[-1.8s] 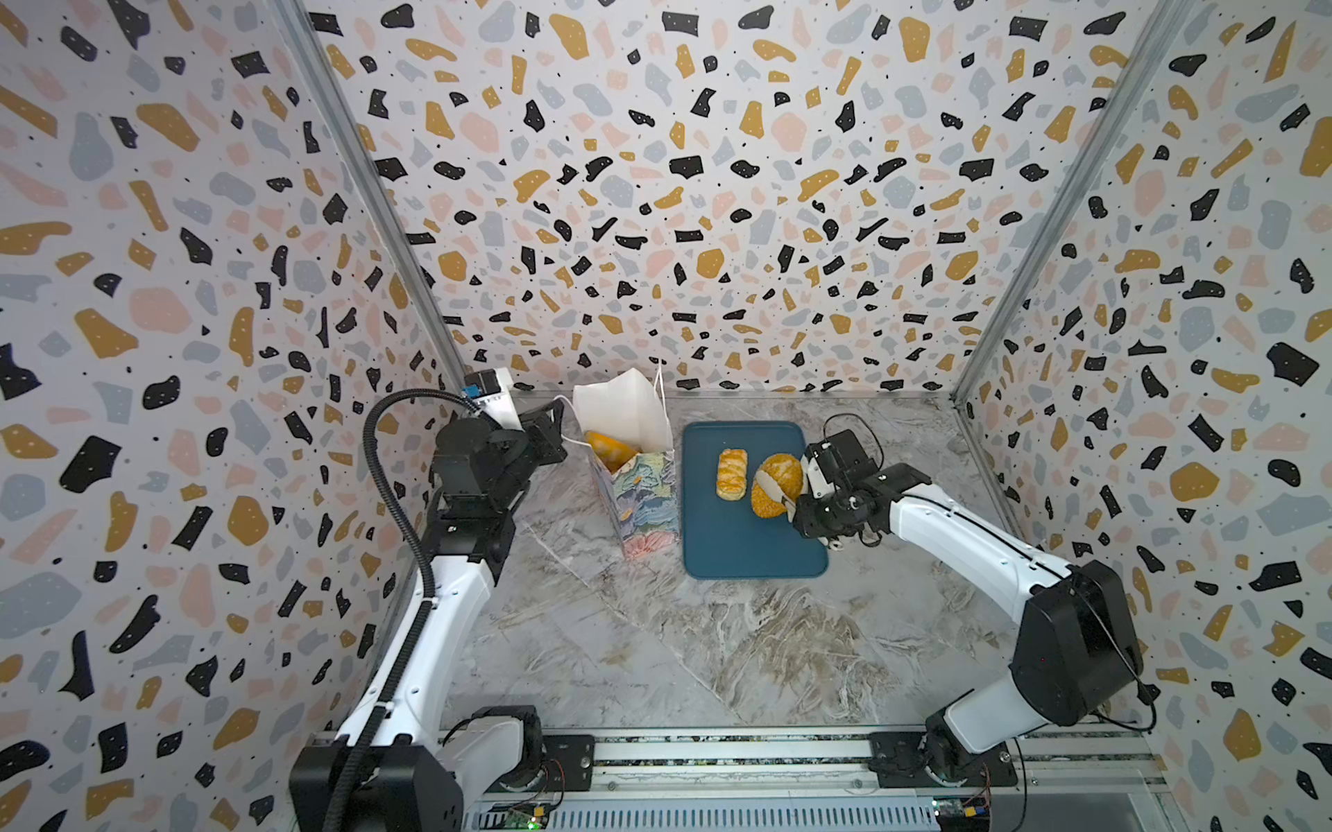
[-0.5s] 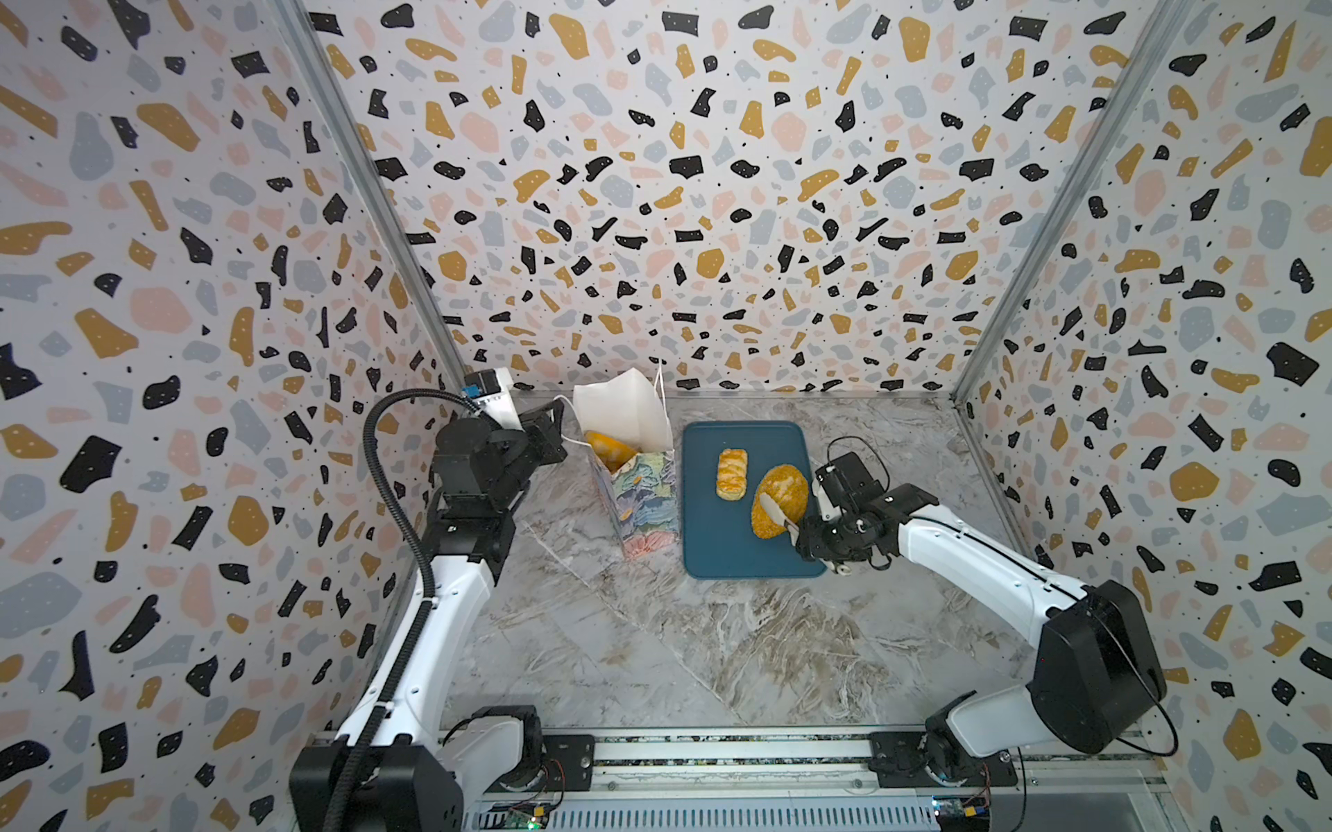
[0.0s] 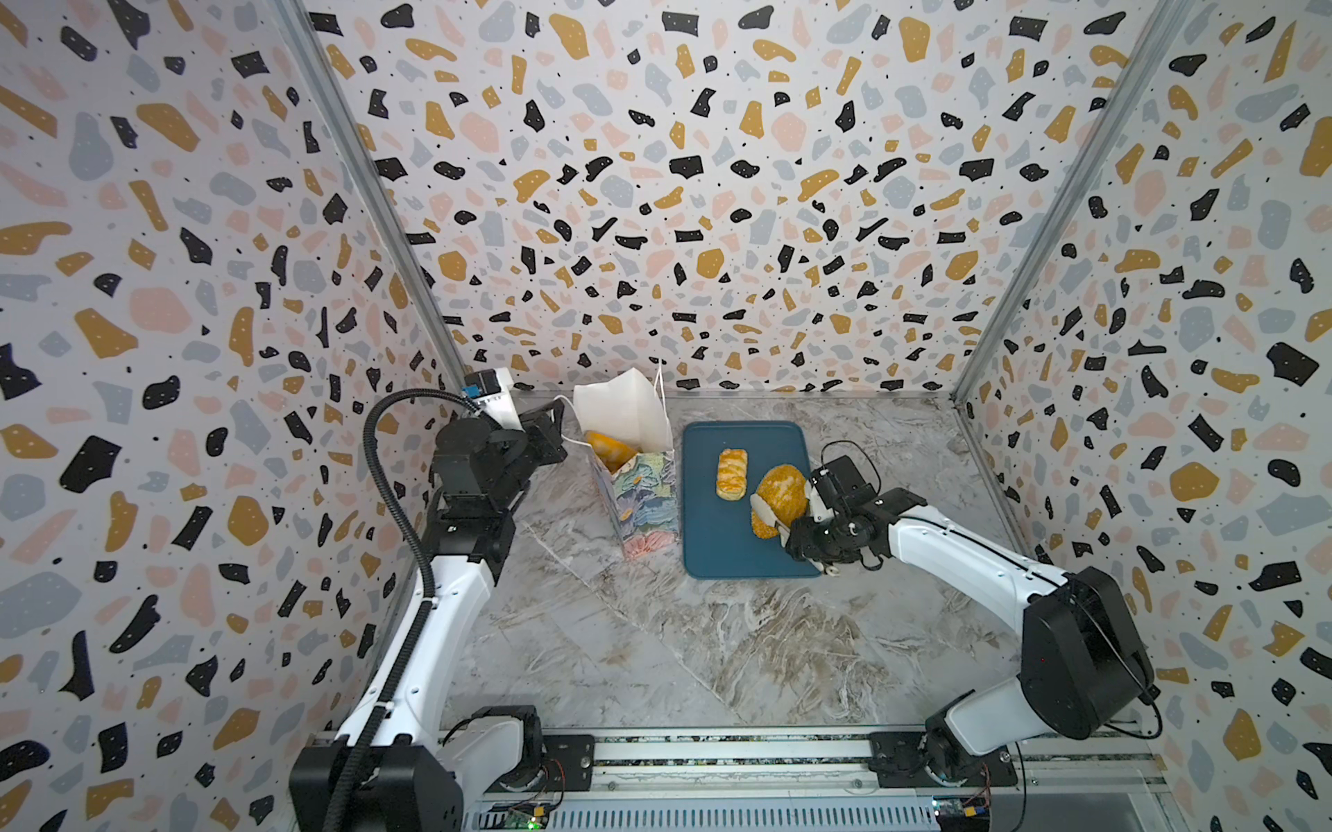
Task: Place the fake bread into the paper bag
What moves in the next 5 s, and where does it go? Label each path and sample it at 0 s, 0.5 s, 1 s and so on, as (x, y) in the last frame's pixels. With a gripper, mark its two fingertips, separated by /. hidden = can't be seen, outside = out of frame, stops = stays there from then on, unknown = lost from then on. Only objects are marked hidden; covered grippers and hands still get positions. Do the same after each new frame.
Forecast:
large oval bread loaf: (778, 499) (778, 497) (778, 476) (778, 456) (758, 415) (736, 388) (699, 367) (646, 363) (617, 374) (626, 384) (633, 403)
white-tipped tongs: (797, 526) (799, 520) (799, 509) (799, 497) (784, 468) (766, 449) (731, 432) (680, 428) (651, 437) (654, 447) (657, 452)
robot's right gripper: (787, 549)/(814, 552) (790, 543)/(807, 546) (801, 528)/(817, 531) (793, 519)/(809, 520) (776, 487)/(793, 487) (757, 471)/(774, 470) (726, 451)/(743, 448) (681, 446)/(700, 440) (648, 463)/(667, 454) (655, 459)/(675, 449) (657, 471)/(679, 460)

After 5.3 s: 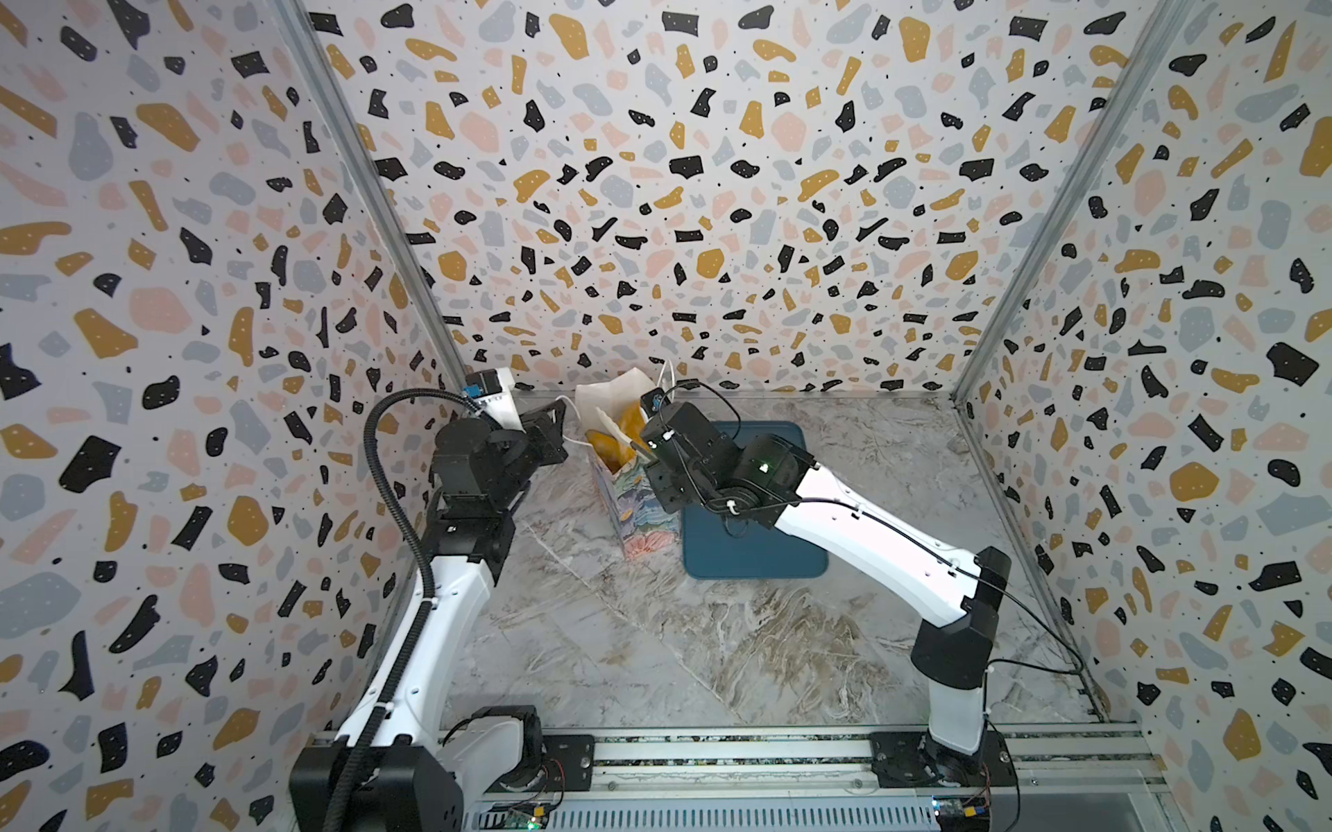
white-tipped tongs: (656, 453) (660, 443) (704, 433) (764, 440) (789, 472) (791, 489) (787, 499) (770, 510) (751, 508) stops
robot's right gripper: (654, 472)/(683, 458) (653, 460)/(683, 446) (685, 459)/(714, 447) (753, 464)/(782, 457) (779, 494)/(806, 490) (783, 508)/(808, 505) (778, 519)/(803, 517) (761, 529)/(786, 526) (743, 530)/(771, 525) (738, 522)/(765, 518) (739, 527)/(760, 525)

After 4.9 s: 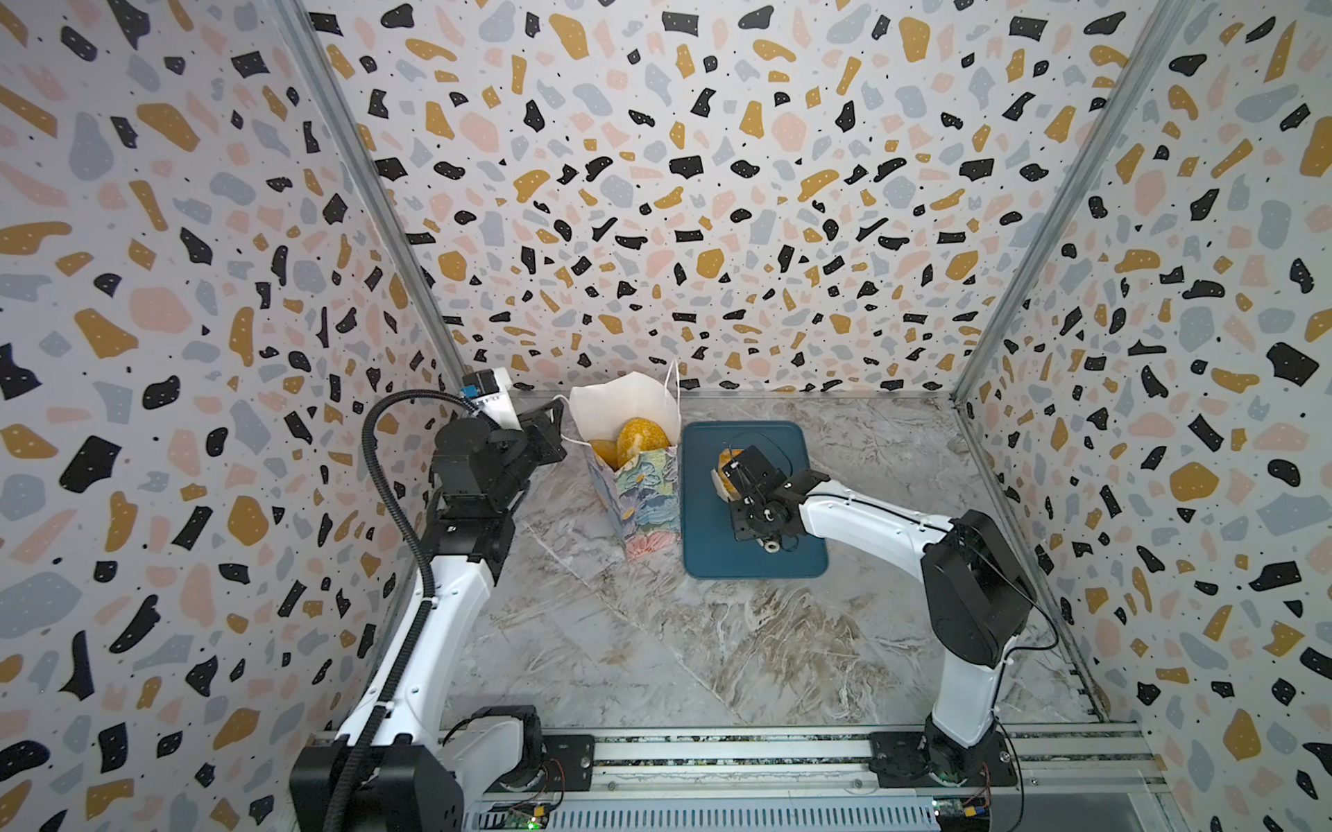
small striped bread roll: (730, 472) (728, 470) (727, 467) (729, 453) (732, 437) (727, 391) (699, 370) (667, 374) (635, 382) (621, 391) (615, 408)
white-tipped tongs: (747, 505) (743, 510) (740, 510) (744, 503) (745, 492) (740, 457) (715, 444) (688, 446) (661, 449) (653, 453) (650, 456)
robot's right gripper: (739, 524)/(761, 522) (736, 529)/(753, 527) (730, 531)/(745, 529) (736, 521)/(750, 520) (736, 512)/(749, 512) (731, 475)/(744, 475) (709, 467)/(722, 464) (677, 452)/(691, 448) (656, 467)/(669, 461) (657, 479)/(671, 472) (647, 482)/(668, 471)

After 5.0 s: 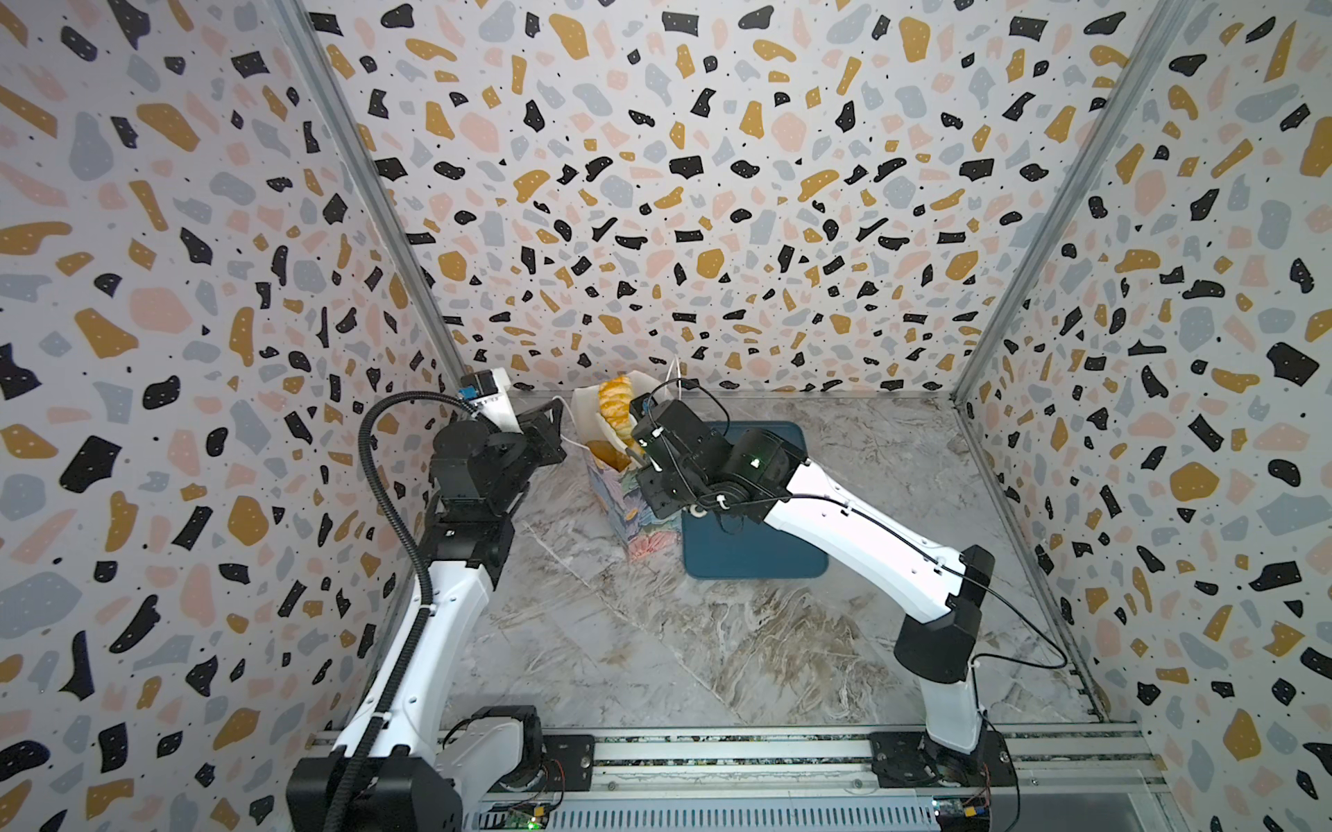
small striped bread roll: (616, 406) (607, 440) (601, 451) stops
white-tipped tongs: (649, 456) (655, 456) (667, 454) (683, 452) (749, 441) (822, 462) (853, 473) (870, 485) (866, 499) (858, 497) (853, 499)
robot's left gripper: (559, 403)/(559, 403) (559, 403)/(559, 403) (559, 403)/(559, 403) (558, 403)/(558, 403) (555, 403)/(555, 403) (548, 407)/(554, 405) (519, 414)/(568, 397) (511, 440)/(561, 421) (509, 464)/(560, 444) (486, 483)/(541, 461) (470, 493)/(526, 465)
robot's right gripper: (647, 481)/(667, 471) (648, 480)/(671, 469) (660, 475)/(682, 465) (682, 478)/(703, 468) (743, 465)/(765, 458) (813, 480)/(834, 476) (842, 489)/(863, 488) (861, 496)/(881, 497) (852, 515)/(871, 515) (843, 508)/(863, 508) (835, 517)/(871, 518)

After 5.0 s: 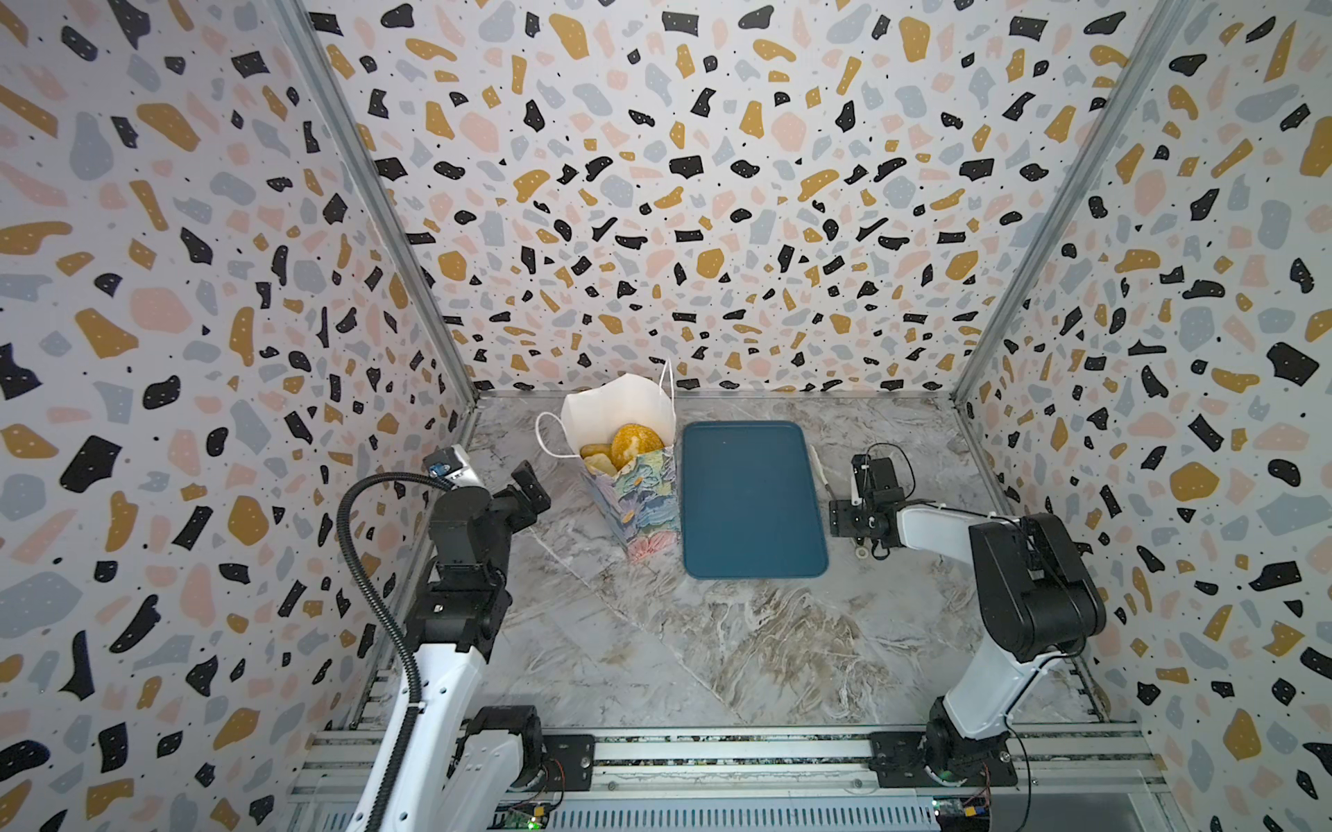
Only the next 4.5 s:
robot's left gripper: (470, 493)/(526, 465) (469, 509)/(520, 477) (460, 553)/(509, 517) (454, 562)/(503, 527) (460, 551)/(511, 520) (474, 540)/(526, 515) (494, 528)/(547, 512) stops
robot's right gripper: (835, 517)/(871, 518) (845, 501)/(893, 505) (869, 495)/(919, 504) (887, 495)/(939, 509) (898, 514)/(951, 529) (912, 517)/(966, 536) (887, 506)/(939, 514) stops

